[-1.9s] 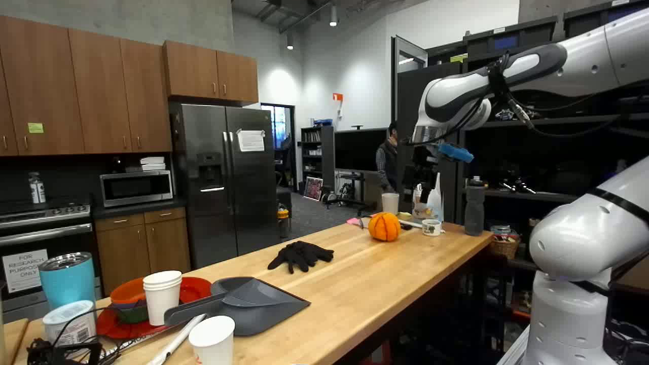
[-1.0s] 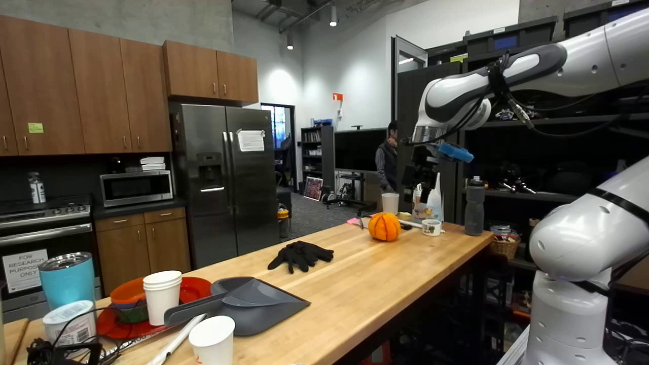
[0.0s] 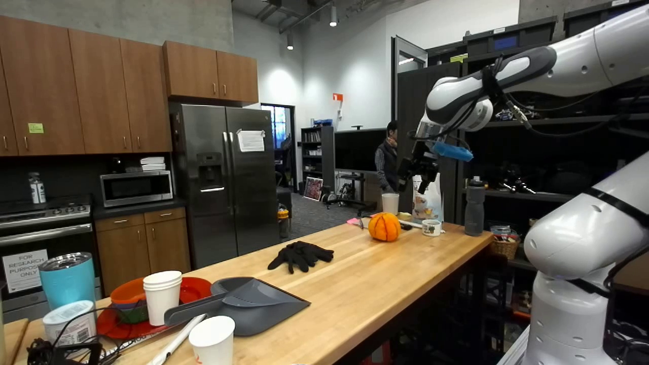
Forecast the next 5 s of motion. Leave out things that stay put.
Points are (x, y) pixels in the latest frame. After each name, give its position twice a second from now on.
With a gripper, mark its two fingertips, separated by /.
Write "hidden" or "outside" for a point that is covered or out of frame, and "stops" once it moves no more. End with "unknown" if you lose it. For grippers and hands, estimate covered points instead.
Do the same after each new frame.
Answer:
gripper: (419, 195)/(401, 193) (418, 188)/(399, 184) (417, 185)/(398, 179) (425, 194)/(406, 185) (420, 193)/(402, 185) (413, 185)/(394, 180) (407, 184)/(388, 179) stops

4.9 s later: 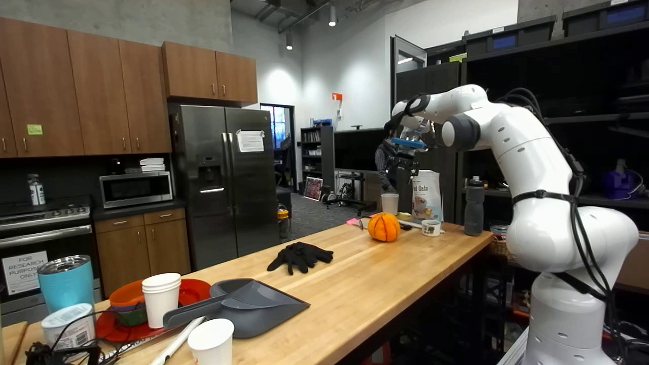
gripper: (407, 184)/(388, 179) (407, 184)/(388, 179) (399, 182)/(382, 176) (389, 191)/(374, 184) (387, 199)/(375, 194) (394, 202)/(382, 200) (398, 207)/(383, 206) (402, 208)/(386, 207) (406, 213)/(389, 213) (410, 216)/(394, 216) (403, 213)/(395, 213)

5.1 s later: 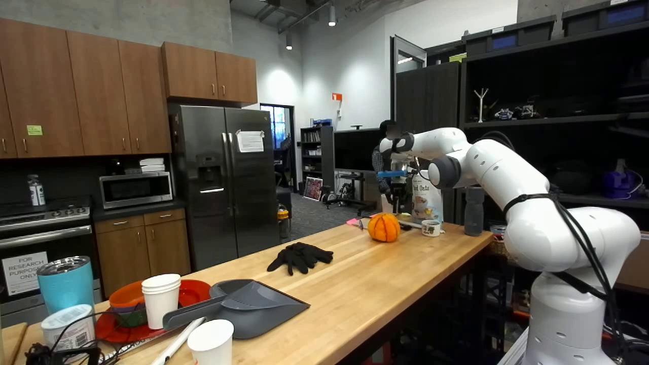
gripper: (401, 213)/(395, 213) (397, 216)/(397, 216) (390, 213)/(390, 213) (398, 216)/(398, 216) (397, 218)/(397, 218) (388, 220)/(387, 220) (387, 222)/(387, 222) (375, 214)/(375, 214) (375, 209)/(373, 209) (396, 200)/(385, 201) (394, 199)/(376, 200)

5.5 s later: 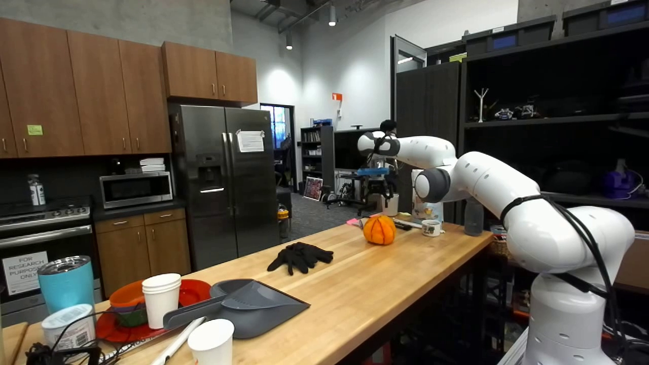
orange plush pumpkin: (379, 230) (379, 230) (379, 230) (379, 230) (380, 230) (380, 228) (376, 213) (367, 196) (360, 185) (357, 179) (353, 176)
gripper: (386, 207)/(368, 207) (388, 214)/(369, 213) (387, 215)/(368, 215) (389, 218)/(370, 219) (388, 223)/(377, 223) (384, 220)/(381, 220) (379, 204)/(377, 204) (372, 187)/(369, 186) (359, 173)/(356, 173) (357, 169)/(354, 169) (353, 167)/(351, 167)

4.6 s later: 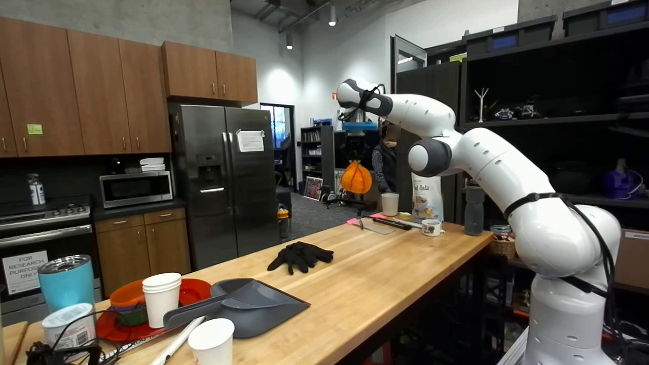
orange plush pumpkin: (356, 178) (352, 176) (356, 171) (363, 170) (371, 170) (379, 170) (369, 180) (351, 194) (342, 195) (338, 190) (326, 208)
gripper: (357, 169)/(354, 169) (352, 166)/(349, 166) (350, 162)/(348, 163) (362, 154)/(359, 155) (377, 148)/(375, 149) (379, 156)/(376, 157) (361, 173)/(358, 174) (346, 184)/(344, 186) (337, 185)/(335, 186) (333, 181)/(331, 182) (332, 171)/(327, 175)

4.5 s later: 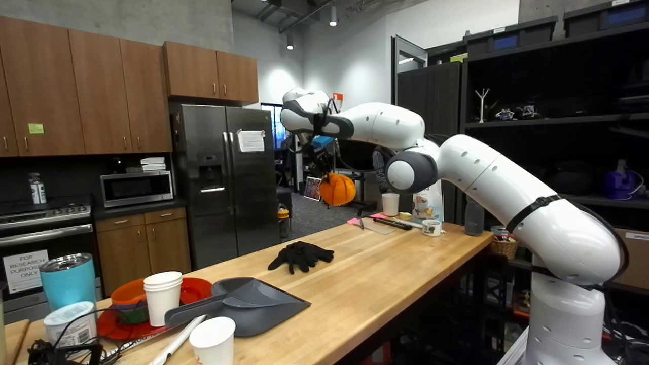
orange plush pumpkin: (338, 190) (325, 209) (312, 229) (324, 234) stops
gripper: (333, 180)/(331, 182) (332, 169)/(326, 174) (337, 152)/(320, 160) (336, 155)/(318, 163) (336, 155)/(318, 163) (336, 155)/(318, 163) (336, 155)/(318, 163) (336, 155)/(318, 163) (336, 155)/(318, 163) (340, 162)/(322, 169) (333, 177)/(314, 183)

